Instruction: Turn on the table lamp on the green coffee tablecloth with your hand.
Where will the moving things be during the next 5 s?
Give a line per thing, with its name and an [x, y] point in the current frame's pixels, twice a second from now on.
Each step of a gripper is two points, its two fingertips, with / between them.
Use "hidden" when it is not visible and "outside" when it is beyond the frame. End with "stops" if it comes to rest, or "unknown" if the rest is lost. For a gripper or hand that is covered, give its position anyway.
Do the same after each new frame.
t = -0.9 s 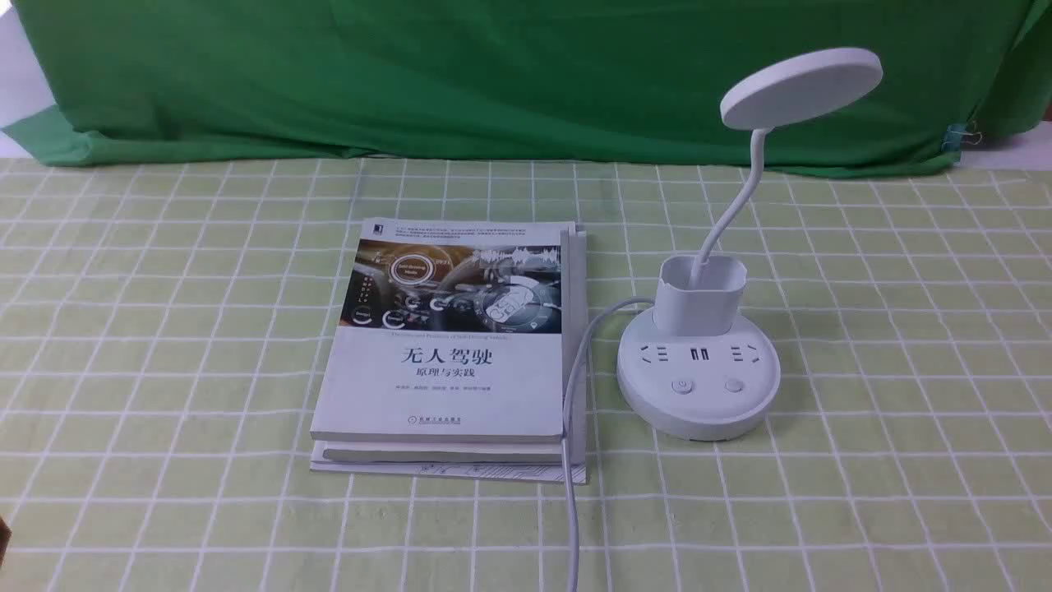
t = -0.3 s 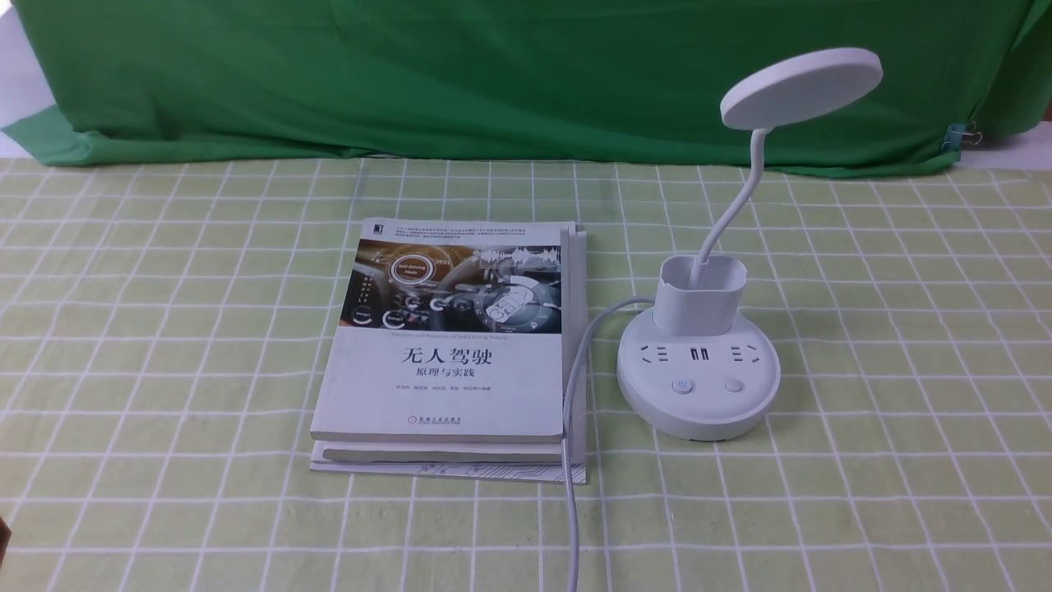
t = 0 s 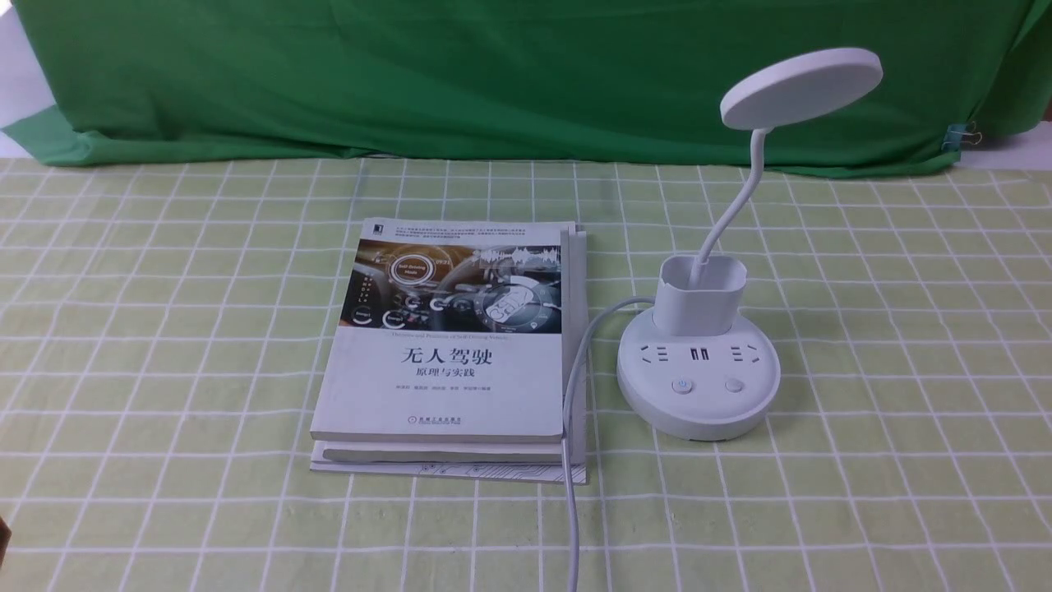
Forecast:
robot's right gripper: outside outside outside outside outside [984, 426]/[989, 425] [772, 360]/[775, 359] [743, 355]/[746, 354] [732, 360]/[735, 359] [755, 364]/[758, 363] [875, 431]/[879, 430]

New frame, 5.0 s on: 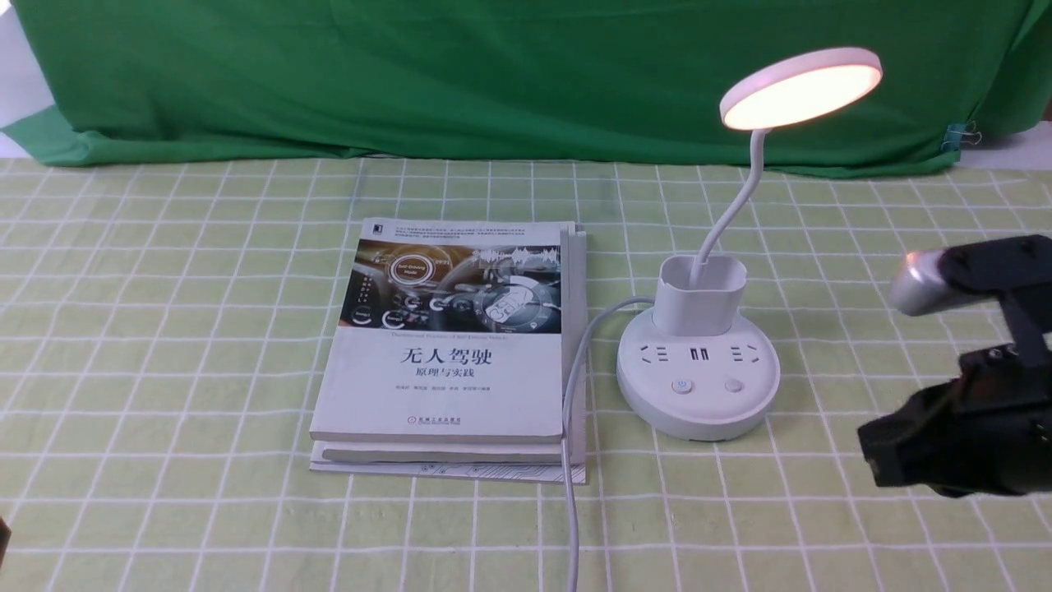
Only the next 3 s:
robot's right gripper: [875, 431]/[879, 430] [1007, 438]/[1016, 436] outside outside outside stops

